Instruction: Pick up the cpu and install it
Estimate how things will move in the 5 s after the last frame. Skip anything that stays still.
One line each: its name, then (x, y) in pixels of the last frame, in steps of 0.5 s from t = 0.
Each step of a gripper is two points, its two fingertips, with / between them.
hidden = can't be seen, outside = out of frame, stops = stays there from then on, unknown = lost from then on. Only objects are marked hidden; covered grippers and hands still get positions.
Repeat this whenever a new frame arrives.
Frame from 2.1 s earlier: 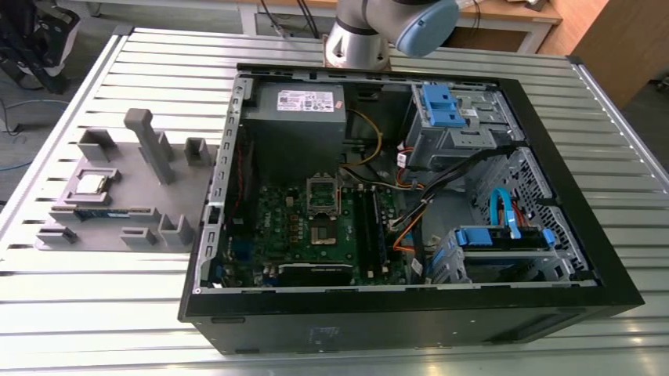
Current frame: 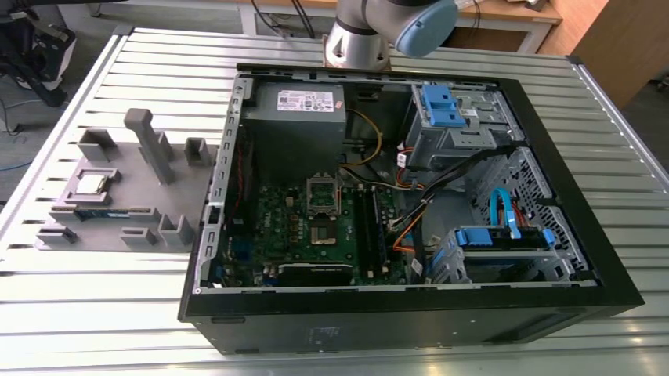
gripper: (68, 111)/(67, 111) (69, 115)/(68, 115) (70, 117)/(69, 117) (70, 120)/(69, 120) (69, 121)/(69, 121) (69, 122)/(69, 122) (69, 123)/(68, 123) (69, 126)/(68, 126) (70, 128)/(69, 128) stops

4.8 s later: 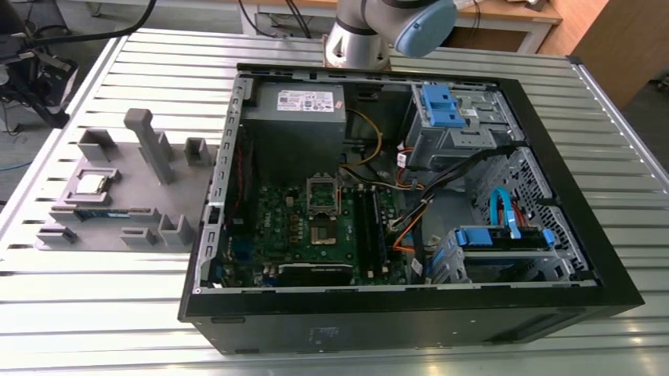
gripper: (71, 132)/(70, 132) (71, 134)/(71, 134) (71, 136)/(71, 136) (72, 137)/(71, 137) (72, 139)/(72, 139) (72, 140)/(72, 140) (73, 142)/(72, 142) (74, 145)/(74, 145) (75, 147)/(75, 147) (76, 150)/(76, 150) (78, 154)/(78, 154)

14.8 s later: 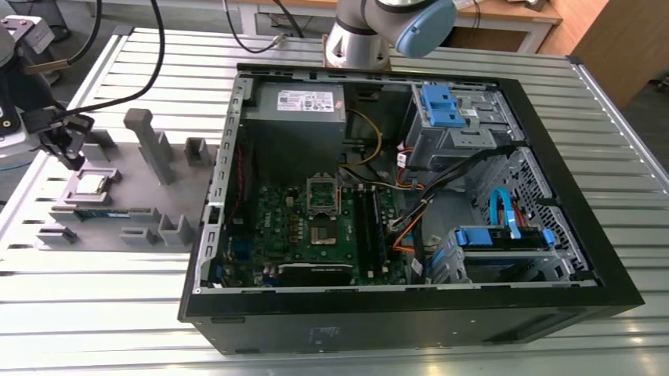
gripper: (87, 172)/(86, 172) (87, 172)/(86, 172) (87, 173)/(87, 173) (88, 173)/(87, 173) (88, 174)/(87, 174) (88, 174)/(87, 174) (92, 174)/(83, 173) (98, 174)/(77, 173) (103, 173)/(70, 172) stops

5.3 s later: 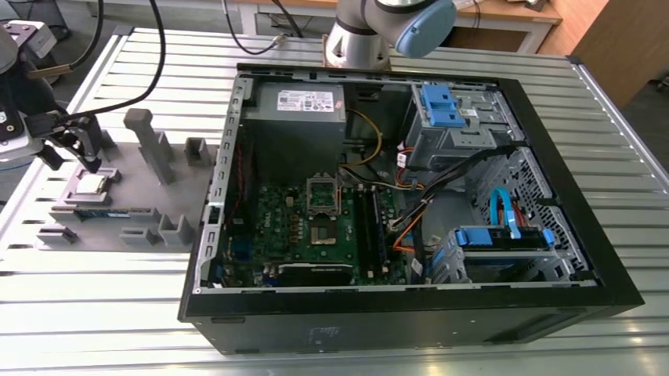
gripper: (103, 174)/(71, 172) (104, 175)/(71, 173) (105, 175)/(72, 174) (105, 175)/(72, 174) (105, 176)/(73, 175) (108, 180)/(75, 179) (110, 184)/(78, 183) (112, 187)/(80, 185) stops

